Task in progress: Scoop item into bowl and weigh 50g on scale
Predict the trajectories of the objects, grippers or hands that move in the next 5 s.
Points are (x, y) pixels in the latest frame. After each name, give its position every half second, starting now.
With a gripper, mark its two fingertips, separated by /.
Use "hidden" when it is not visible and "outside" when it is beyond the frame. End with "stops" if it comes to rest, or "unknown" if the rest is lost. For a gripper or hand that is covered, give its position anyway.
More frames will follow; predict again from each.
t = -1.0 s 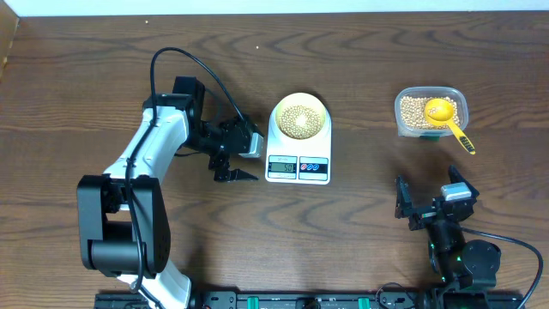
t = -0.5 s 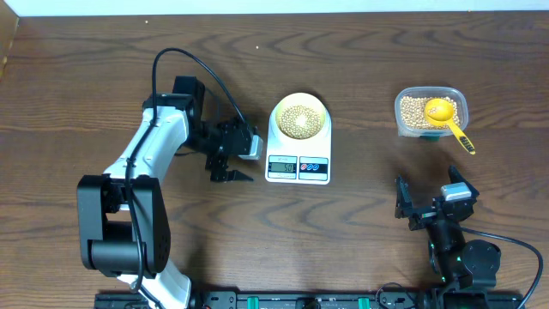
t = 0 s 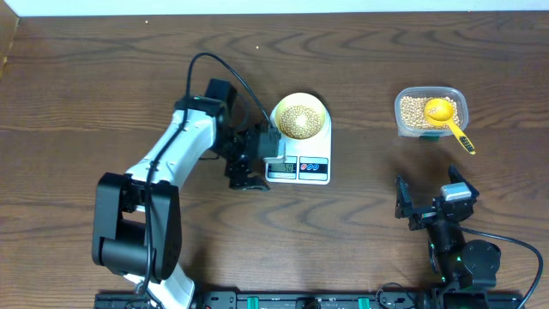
robot's left gripper: (272, 151)/(268, 188) (256, 143)/(269, 174) (255, 144)/(269, 174) (255, 144)/(269, 174) (256, 146)/(268, 172) (231, 114)/(253, 153) (193, 113)/(238, 143) (198, 142)/(243, 168) (171, 158)/(220, 172) (168, 170)/(213, 176) (166, 171)/(211, 176)

